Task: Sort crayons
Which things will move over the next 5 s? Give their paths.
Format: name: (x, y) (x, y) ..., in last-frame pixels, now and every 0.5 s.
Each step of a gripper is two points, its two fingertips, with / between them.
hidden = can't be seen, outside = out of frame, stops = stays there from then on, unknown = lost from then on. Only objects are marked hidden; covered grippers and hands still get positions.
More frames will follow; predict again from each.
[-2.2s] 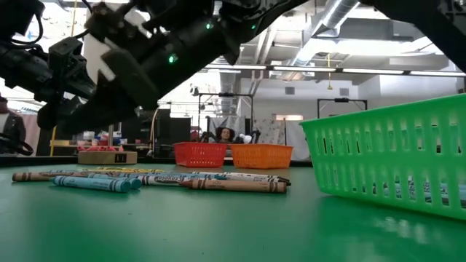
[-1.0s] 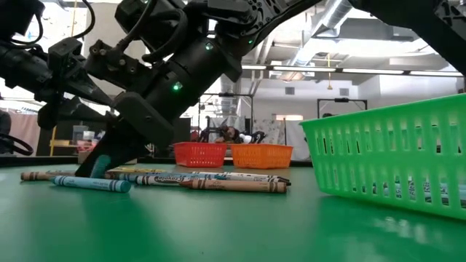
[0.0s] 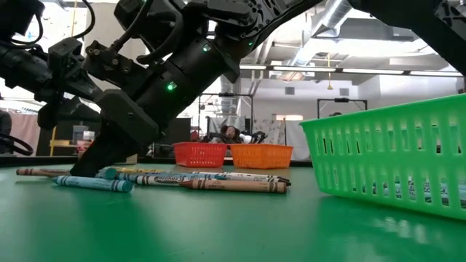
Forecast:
brown crayon: (63, 172) (92, 143) (162, 159) (183, 150) (228, 107) (259, 119) (263, 136) (265, 146) hidden hidden hidden
robot's right gripper: (79, 168)/(79, 168) (96, 138)/(96, 138) (163, 155)/(163, 155) (185, 148)/(185, 148) (234, 98)/(234, 98) (263, 118)/(263, 118) (267, 137)/(267, 137) (266, 146)/(268, 146) (261, 146)/(265, 145) (243, 124)/(248, 123) (239, 64)/(243, 66)

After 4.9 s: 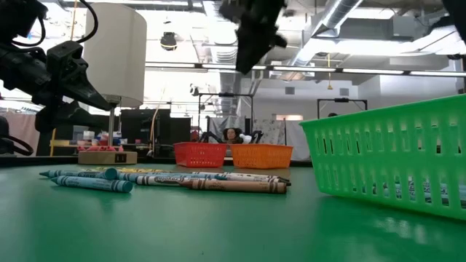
brown crayon: (234, 186) (234, 186) (234, 186) (234, 186) (240, 186) (242, 186) (242, 164) (235, 103) (233, 57) (250, 72) (252, 102)
robot's right gripper: (237, 73)/(241, 74) (222, 62)/(225, 65) (227, 147)/(227, 148) (229, 168)/(229, 168) (244, 197)/(244, 195) (243, 196)/(243, 196) (246, 187)/(246, 187) (227, 93)/(227, 93) (228, 48)/(228, 48) (253, 71)/(253, 72) (259, 104)/(259, 104)

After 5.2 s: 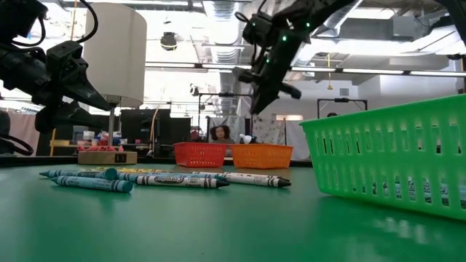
brown crayon: (253, 114) (263, 130) (265, 134) (265, 133) (260, 143) hidden hidden hidden hidden hidden hidden
robot's right gripper: (252, 112)/(252, 112) (261, 127)/(261, 127) (262, 130)/(262, 130) (263, 129)/(263, 129) (259, 140)/(259, 140) (259, 140)/(261, 141) (248, 136)/(252, 137) (184, 91)/(186, 92) (149, 81)/(151, 82) (117, 126)/(119, 125) (121, 145)/(121, 143)

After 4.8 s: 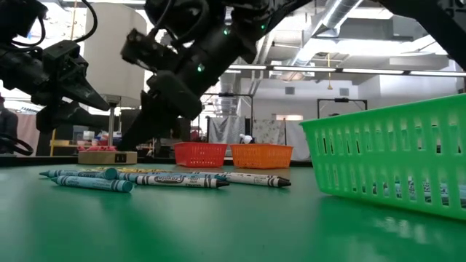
robot's right gripper: (119, 146)/(120, 145) (125, 150)/(124, 148) (129, 152)/(127, 149) (126, 158)/(124, 155) (130, 173)/(128, 170) (134, 174)/(132, 170) (135, 174)/(135, 171) (132, 146)/(132, 144) (152, 164)/(145, 157) stops

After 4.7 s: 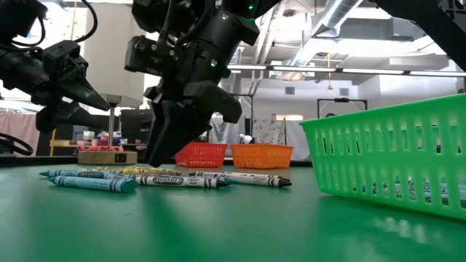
brown crayon: (153, 175) (153, 175) (153, 175) (155, 175) (161, 159) (167, 139) (179, 122) (215, 123) (248, 122) (263, 112) (257, 108)
robot's right gripper: (153, 164)/(147, 158) (153, 165)/(147, 159) (153, 166)/(146, 160) (155, 185)/(149, 177) (156, 179)/(156, 179) (151, 130)/(150, 130) (173, 121)/(173, 121) (207, 119)/(207, 119) (252, 122)/(252, 122) (260, 112)/(260, 112) (256, 101)/(256, 101)

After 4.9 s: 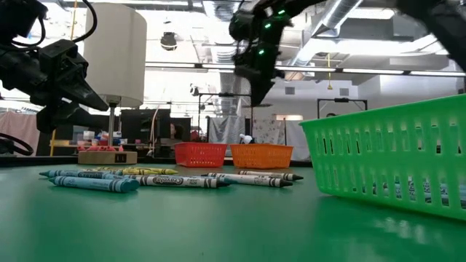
brown crayon: (256, 106) (258, 115) (258, 136) (258, 143) hidden hidden hidden hidden hidden hidden hidden
robot's right gripper: (254, 105)/(254, 105) (253, 104)/(253, 104) (257, 137)/(257, 137) (258, 138)/(258, 138) (258, 139)/(261, 139) (233, 111)/(236, 112) (204, 85)/(206, 88) (210, 79)/(212, 84) (241, 106)/(245, 110) (200, 79)/(204, 82) (179, 101)/(183, 102)

